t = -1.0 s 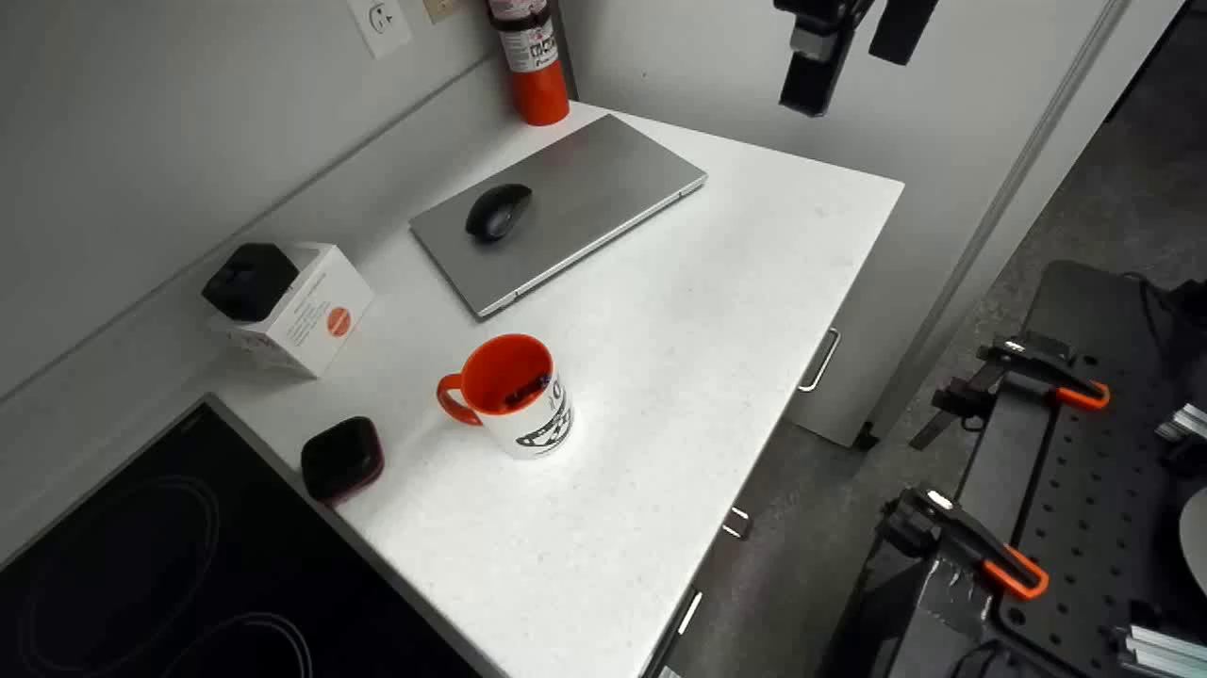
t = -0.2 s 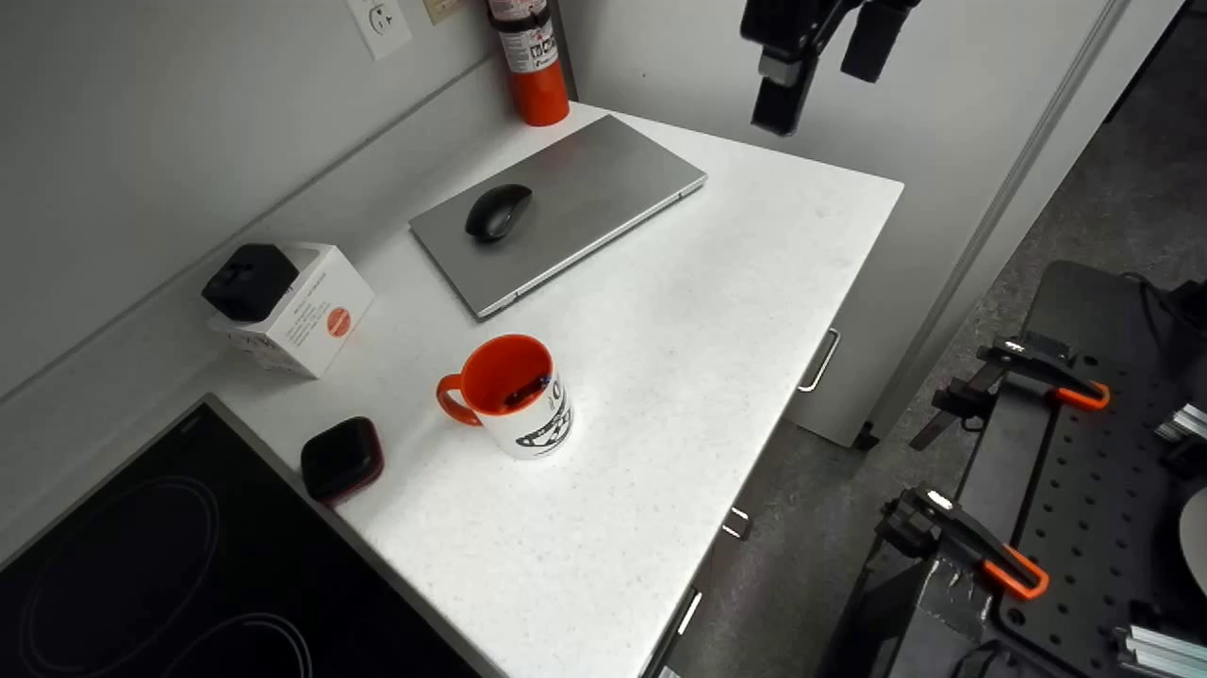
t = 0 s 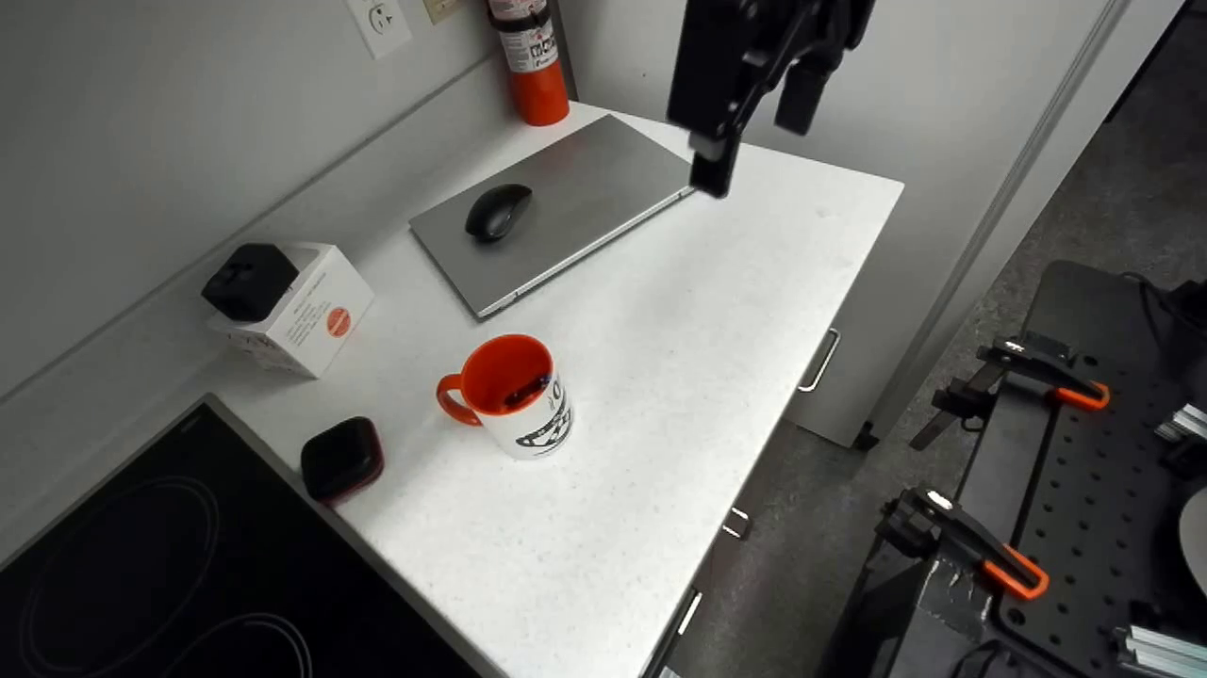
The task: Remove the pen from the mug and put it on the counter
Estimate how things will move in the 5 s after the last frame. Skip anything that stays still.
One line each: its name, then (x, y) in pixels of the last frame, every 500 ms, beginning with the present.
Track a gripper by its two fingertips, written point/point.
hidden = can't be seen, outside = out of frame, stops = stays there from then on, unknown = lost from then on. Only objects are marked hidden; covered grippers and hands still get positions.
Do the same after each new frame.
black pen: (521, 397) (521, 397) (521, 397) (521, 397) (521, 397) (521, 397) (521, 397) (518, 393) (514, 350) (583, 292) (648, 296)
black robot gripper: (707, 190)/(790, 128) (564, 310)/(647, 230) (539, 320)/(624, 241) (533, 372)/(614, 289) (526, 424)/(603, 337) (520, 424)/(581, 360) (537, 405)/(556, 388) (531, 392)/(544, 381) (526, 345)/(541, 333) (607, 292)/(622, 280) (665, 299)/(680, 288)

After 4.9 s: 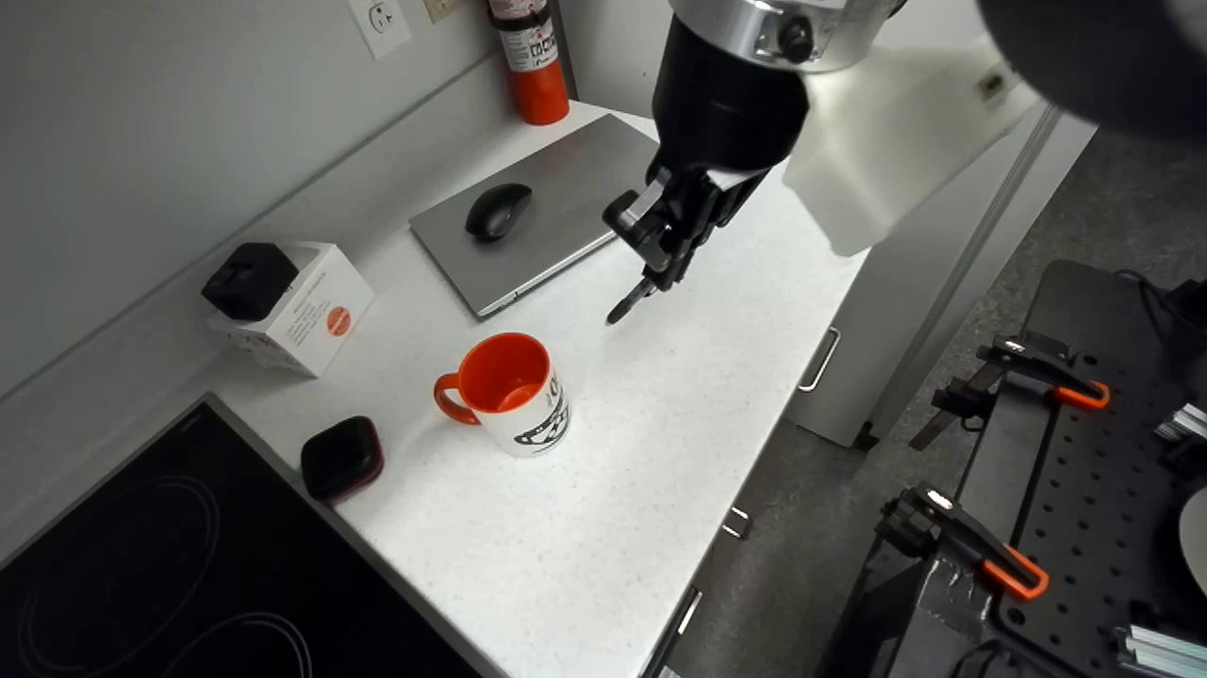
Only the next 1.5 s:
black pen: (645, 288) (656, 316) (654, 343) (654, 343)
black robot gripper: (662, 288)/(677, 277) (674, 329)/(688, 319) (679, 365)/(700, 339) (635, 334)/(702, 295)

